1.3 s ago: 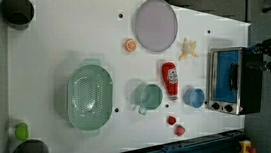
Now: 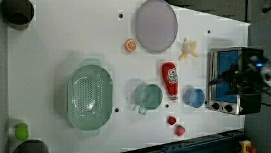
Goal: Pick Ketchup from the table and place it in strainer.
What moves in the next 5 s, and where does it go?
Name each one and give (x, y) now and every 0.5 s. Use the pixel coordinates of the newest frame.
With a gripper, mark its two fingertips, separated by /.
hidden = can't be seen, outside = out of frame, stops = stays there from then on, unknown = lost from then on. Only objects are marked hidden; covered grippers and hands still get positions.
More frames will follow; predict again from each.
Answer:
red ketchup bottle: (170, 79) (170, 79) (170, 79) (170, 79) (170, 78) (179, 76) (159, 81) (134, 86) (108, 91) (96, 94) (87, 96)
black robot gripper: (209, 83)/(225, 93) (188, 84)/(202, 85) (177, 85)/(191, 85) (166, 86)/(180, 85) (163, 86)/(174, 85) (175, 82)/(185, 81) (153, 87)/(165, 88) (127, 95)/(140, 96) (100, 102)/(115, 104) (94, 99)/(110, 100) (102, 96)/(120, 97)

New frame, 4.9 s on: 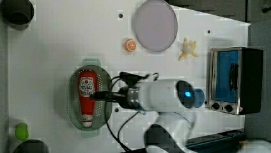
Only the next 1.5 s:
black robot gripper: (90, 97)/(106, 97) (146, 94)/(166, 99) (203, 78)/(220, 92) (231, 60)/(242, 80)

